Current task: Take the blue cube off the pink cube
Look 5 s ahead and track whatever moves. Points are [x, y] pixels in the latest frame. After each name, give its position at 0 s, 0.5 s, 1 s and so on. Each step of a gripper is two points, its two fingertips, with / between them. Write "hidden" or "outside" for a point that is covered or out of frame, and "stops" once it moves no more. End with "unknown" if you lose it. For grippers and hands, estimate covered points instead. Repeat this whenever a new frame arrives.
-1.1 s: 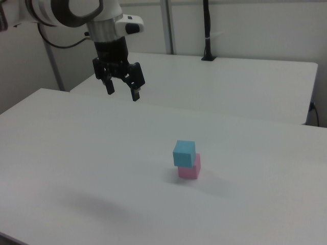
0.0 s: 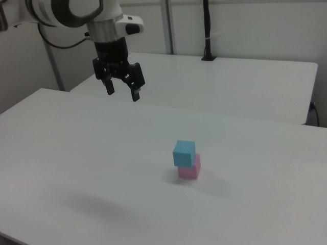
blue cube: [184, 154] [184, 154] [184, 154] [184, 154] [184, 153] [184, 152] [184, 151] [200, 161] [218, 174] [219, 183] [221, 192]
gripper: [137, 100]/[114, 94] [137, 100]/[114, 94] [144, 104]/[119, 99] [173, 120]/[145, 118] [197, 144]/[170, 142] [196, 149]/[172, 146] [192, 151]/[176, 148] [207, 152]/[192, 150] [231, 176]/[216, 172] [231, 191]/[214, 186] [239, 187]/[212, 180]

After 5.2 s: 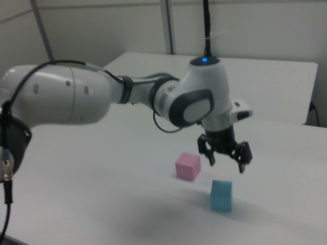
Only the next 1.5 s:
gripper: [242, 173]/[215, 167] [207, 130]/[182, 122] [152, 102]/[132, 94] [139, 98]/[118, 91]

